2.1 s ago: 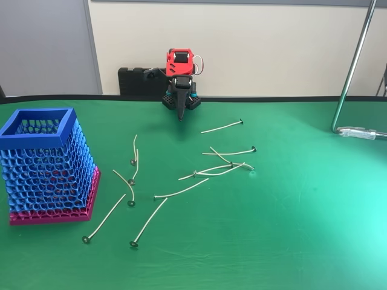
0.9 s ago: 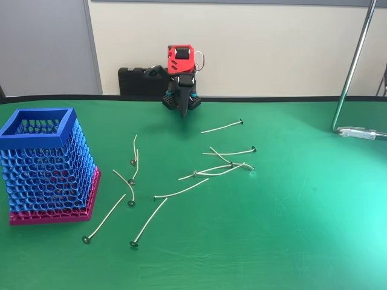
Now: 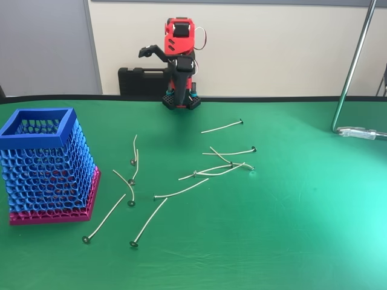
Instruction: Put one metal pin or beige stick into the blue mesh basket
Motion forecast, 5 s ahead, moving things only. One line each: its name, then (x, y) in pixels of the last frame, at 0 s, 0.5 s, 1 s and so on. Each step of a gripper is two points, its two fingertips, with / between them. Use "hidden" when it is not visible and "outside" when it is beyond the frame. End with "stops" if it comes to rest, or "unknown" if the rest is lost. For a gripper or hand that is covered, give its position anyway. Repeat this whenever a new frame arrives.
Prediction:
gripper: (181, 107)/(181, 107) (178, 121)/(178, 121) (181, 139)/(181, 139) (183, 153)/(183, 153) (188, 161)/(192, 161) (188, 168)/(192, 169) (188, 170)/(192, 170) (188, 173)/(192, 173) (191, 173)/(195, 173) (192, 172)/(196, 172) (195, 174)/(199, 174)

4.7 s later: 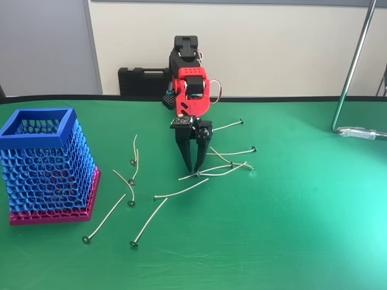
beige wick with metal base: (222, 172) (223, 172) (223, 171) (223, 171) (223, 171) (224, 171) (224, 171) (224, 171) (224, 170) (223, 149) (221, 122)
bent beige wick with metal base: (231, 161) (231, 161) (231, 161) (231, 161) (231, 161) (231, 161) (231, 161) (231, 161) (231, 161) (241, 156) (253, 149)
gripper: (192, 172)/(196, 172) (197, 174)/(202, 174) (199, 173)/(203, 174) (195, 173)/(199, 173) (192, 173)/(196, 173) (196, 173)/(199, 173) (196, 172)/(200, 173) (199, 173)/(204, 173) (198, 171)/(199, 171) (200, 169)/(200, 169) (196, 127)/(196, 127)

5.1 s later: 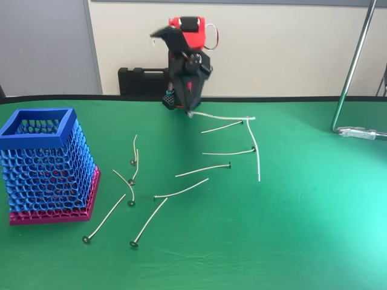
beige wick with metal base: (221, 117) (146, 43) (75, 28) (59, 53) (44, 77) hidden hidden hidden hidden hidden hidden
bent beige wick with metal base: (255, 148) (177, 87) (168, 182) (168, 192) (167, 201) stops
gripper: (190, 115)/(190, 115) (115, 42)/(115, 42) (47, 25)/(47, 25) (27, 60)/(27, 60) (19, 65)/(19, 65) (19, 71)/(20, 67) (20, 70)/(22, 66) (61, 59)/(61, 59) (137, 72)/(137, 72) (175, 94)/(175, 94) (179, 109)/(179, 109)

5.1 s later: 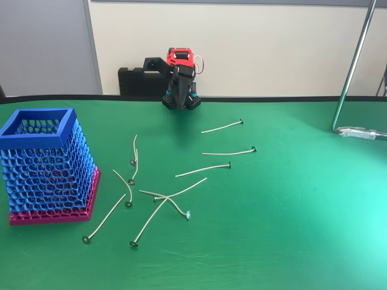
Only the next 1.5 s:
gripper: (180, 109)/(180, 109) (181, 119)/(181, 119) stops

